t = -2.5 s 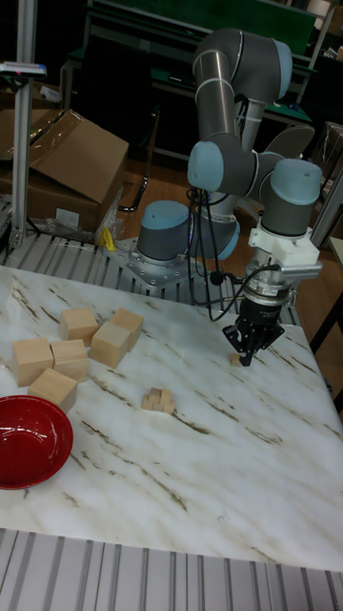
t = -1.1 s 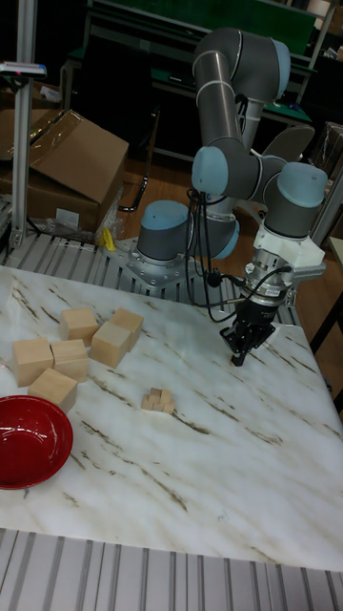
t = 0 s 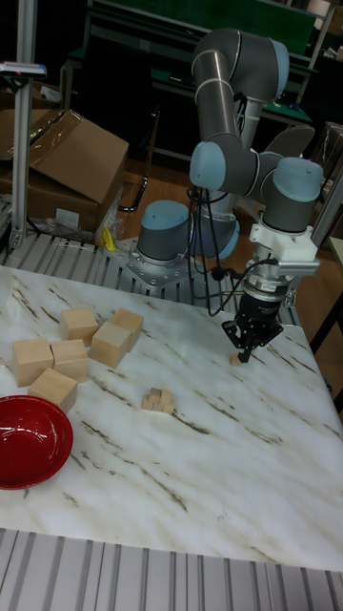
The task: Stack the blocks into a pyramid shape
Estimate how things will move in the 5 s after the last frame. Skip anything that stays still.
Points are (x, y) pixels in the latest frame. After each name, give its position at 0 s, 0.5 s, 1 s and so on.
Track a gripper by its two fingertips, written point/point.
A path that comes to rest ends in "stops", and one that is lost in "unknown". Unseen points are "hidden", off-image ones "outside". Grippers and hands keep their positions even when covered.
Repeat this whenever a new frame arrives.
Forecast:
small wooden cube: (236, 360) (236, 360) (236, 360) (236, 360) (236, 360) (236, 360) (235, 360) (235, 360) (235, 358) (231, 359) (225, 360)
black two-finger gripper: (242, 361)/(245, 361) (238, 362)/(246, 362) (234, 361)/(246, 361) (232, 359)/(246, 358) (229, 357)/(246, 357) (230, 361)/(247, 360) (229, 362)/(244, 362) (228, 364)/(241, 364) (228, 363)/(241, 363) (224, 363)/(237, 363) (219, 364)/(231, 364)

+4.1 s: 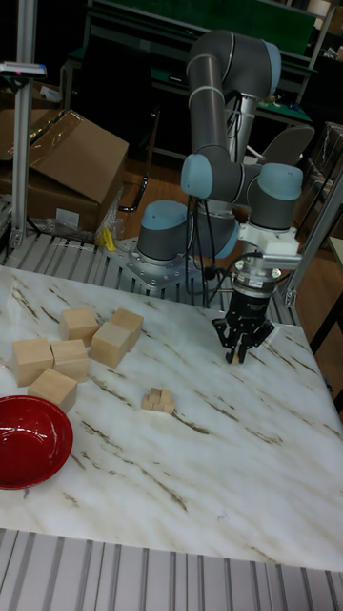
small wooden cube: (235, 358) (230, 359) (224, 360) (224, 363) (229, 368) (233, 373) (229, 376) (218, 378) (204, 378) (185, 376) (170, 376)
black two-finger gripper: (228, 362)/(241, 362) (223, 364)/(236, 363) (218, 365)/(230, 364) (218, 368)/(230, 367) (222, 373)/(235, 372) (226, 377)/(239, 378) (222, 381)/(235, 381) (212, 383)/(225, 383) (198, 383)/(211, 382) (182, 382)/(194, 379) (169, 382)/(179, 376)

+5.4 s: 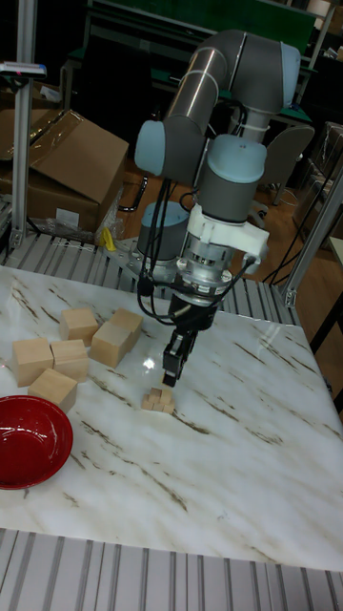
small wooden cube: (168, 379) (166, 382) (164, 384) (164, 386) (167, 385) (164, 385) (163, 384) (161, 382) stops
black two-finger gripper: (168, 385)/(174, 377) (165, 388)/(173, 381) (161, 392)/(172, 386) (162, 393)/(173, 387) (168, 391)/(175, 384) (168, 391)/(171, 382) (167, 390)/(168, 381) (165, 388)/(166, 379) stops

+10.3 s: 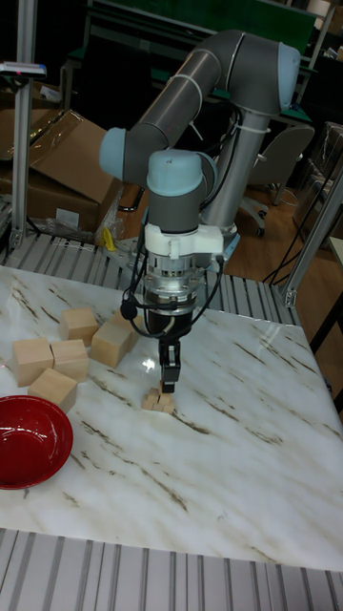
black two-finger gripper: (168, 393)/(168, 382) (170, 392)/(170, 381) (171, 391)/(171, 380) (172, 391)/(172, 379) (175, 393)/(175, 383) (177, 396)/(177, 386) (180, 398)/(180, 390) (178, 398)/(178, 392) (177, 397)/(177, 394) (179, 396)/(179, 393) (177, 393)/(177, 390)

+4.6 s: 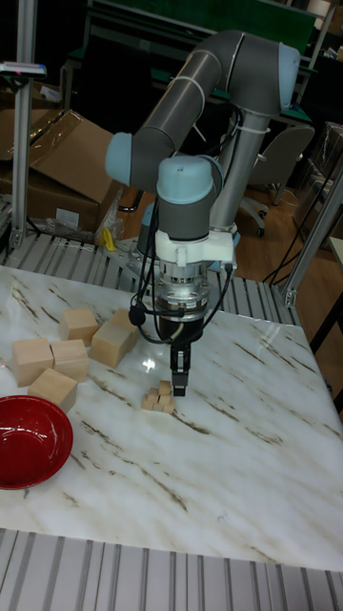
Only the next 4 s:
black two-finger gripper: (179, 396)/(179, 393) (177, 393)/(177, 390) (176, 391)/(176, 388) (180, 391)/(180, 388) (184, 391)/(184, 388) (189, 393)/(190, 390) (192, 392)/(194, 389) (191, 384)/(193, 383) (189, 376)/(193, 377)

